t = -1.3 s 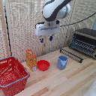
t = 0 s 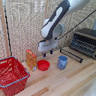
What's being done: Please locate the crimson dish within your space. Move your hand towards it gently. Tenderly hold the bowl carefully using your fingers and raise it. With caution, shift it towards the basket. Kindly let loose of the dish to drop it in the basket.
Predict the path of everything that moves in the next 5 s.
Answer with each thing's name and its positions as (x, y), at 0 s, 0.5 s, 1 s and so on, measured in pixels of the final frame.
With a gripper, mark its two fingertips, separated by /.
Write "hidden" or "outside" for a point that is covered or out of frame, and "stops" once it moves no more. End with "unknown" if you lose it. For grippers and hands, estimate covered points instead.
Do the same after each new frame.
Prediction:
red plastic bowl: (43, 65) (43, 65) (43, 65) (44, 65) (44, 59) (45, 49) (42, 45) (34, 40) (21, 39) (10, 42) (4, 53)
gripper: (51, 54)/(45, 56) (52, 61)/(45, 63) (52, 64)/(47, 66) (50, 65)/(49, 66) (49, 59)/(49, 59) (50, 49)/(50, 49) (47, 45)/(47, 45) (39, 40)/(39, 40) (28, 39)/(28, 39) (17, 43)/(17, 43) (12, 53)/(12, 53)

